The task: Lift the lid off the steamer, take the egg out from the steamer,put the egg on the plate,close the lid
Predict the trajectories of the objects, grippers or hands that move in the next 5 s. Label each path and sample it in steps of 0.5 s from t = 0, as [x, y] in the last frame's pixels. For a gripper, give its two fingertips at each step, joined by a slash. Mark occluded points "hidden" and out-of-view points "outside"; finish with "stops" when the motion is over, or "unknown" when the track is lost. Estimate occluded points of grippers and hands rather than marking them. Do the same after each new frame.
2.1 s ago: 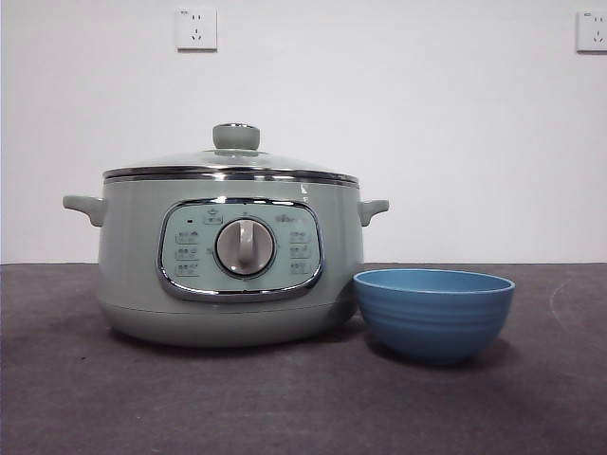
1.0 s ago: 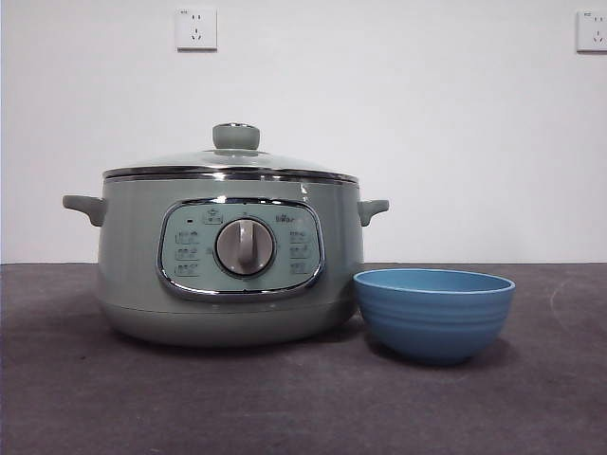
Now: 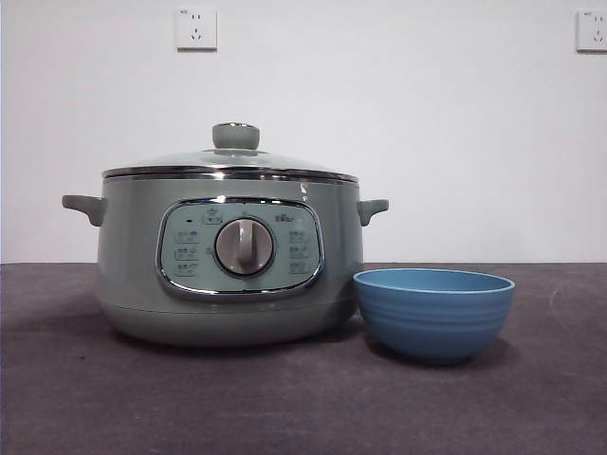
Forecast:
glass lid with green knob: [230, 160] [230, 160] [230, 160] [230, 160] [230, 160] [215, 125] [142, 3] hidden hidden hidden hidden
left gripper: outside [174, 56]/[226, 21] [207, 135]/[268, 121] [209, 151]/[268, 149] [222, 150]/[263, 148] [211, 106]/[251, 103] outside outside outside outside outside
right gripper: outside outside outside outside outside outside outside [278, 32]/[334, 96] [196, 126]/[258, 162] [153, 201]/[219, 219] [164, 243]/[224, 248]

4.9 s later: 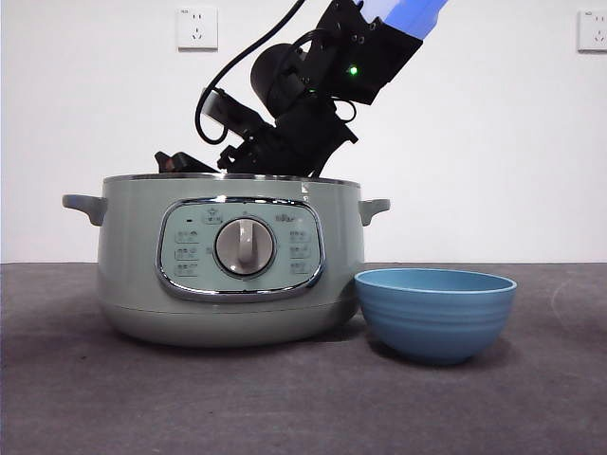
glass lid with green knob: hidden hidden hidden hidden hidden hidden hidden hidden [81, 5] [177, 72] [222, 139]
brown egg: hidden hidden hidden hidden hidden [468, 71] [438, 196] hidden hidden hidden hidden
left gripper: outside outside outside outside outside outside outside outside outside [172, 44]/[214, 38] [215, 117]/[254, 113]
right gripper: [159, 239]/[224, 245] [181, 258]/[223, 260] [195, 261]/[223, 261] [195, 262]/[223, 262] outside [450, 70]/[485, 79] [412, 230]/[448, 243] [402, 320]/[434, 328] [356, 254]/[428, 266] outside outside

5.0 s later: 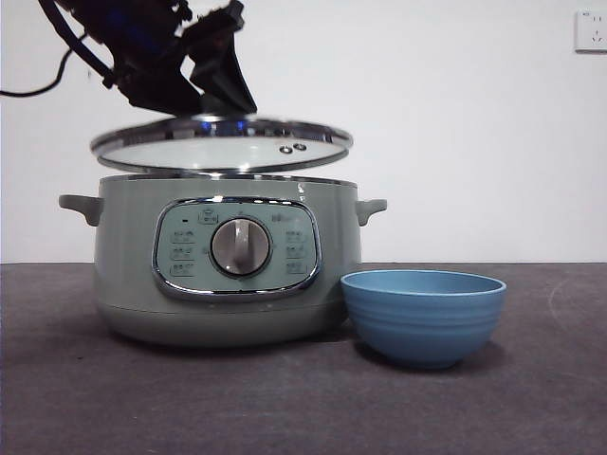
glass lid with green knob: [222, 138] [226, 155] [227, 157] [224, 158] [224, 158] [228, 160] stops
left gripper: [214, 116]/[254, 112] [221, 140]/[261, 139] [222, 146]/[262, 144] [220, 147]/[260, 146] [220, 147]/[260, 146] [196, 149]/[258, 147] outside outside outside outside outside

